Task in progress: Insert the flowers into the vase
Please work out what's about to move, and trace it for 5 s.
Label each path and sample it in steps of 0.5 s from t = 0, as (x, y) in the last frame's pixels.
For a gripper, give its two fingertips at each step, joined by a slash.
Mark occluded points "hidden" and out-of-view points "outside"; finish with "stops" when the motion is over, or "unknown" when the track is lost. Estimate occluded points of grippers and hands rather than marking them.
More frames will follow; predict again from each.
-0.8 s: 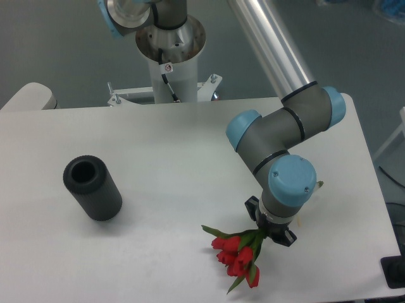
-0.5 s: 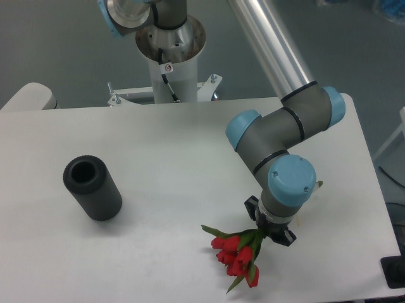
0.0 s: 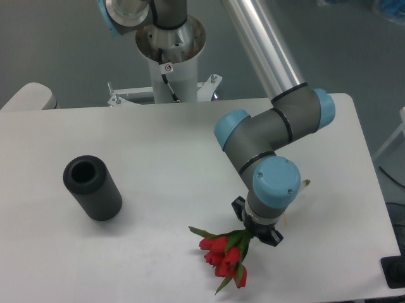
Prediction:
red tulip bouquet: (247, 237) (221, 241) (190, 248) (137, 245) (75, 214) (44, 172) (34, 146) (30, 139) (33, 144) (44, 158) (51, 164)
gripper: (251, 232)/(251, 232) (227, 230)/(227, 230) (204, 242)/(204, 242) (150, 240)/(150, 240) (95, 219)/(95, 219) (49, 176)/(49, 176) (37, 147)/(37, 147) (31, 144)/(31, 144) (35, 154)/(35, 154) (49, 165)/(49, 164) (58, 173)/(56, 166)

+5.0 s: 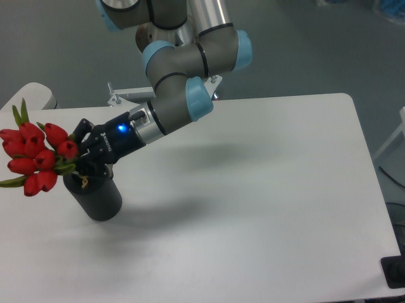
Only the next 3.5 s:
red tulip bouquet: (51, 164) (64, 169) (71, 171) (77, 173) stops
gripper: (58, 173)/(56, 166) (69, 182)/(62, 165) (96, 191)/(80, 155) (123, 195)/(104, 162) (160, 199)/(136, 168) (212, 213)/(183, 186) (255, 224)/(226, 200) (289, 233)/(261, 209)

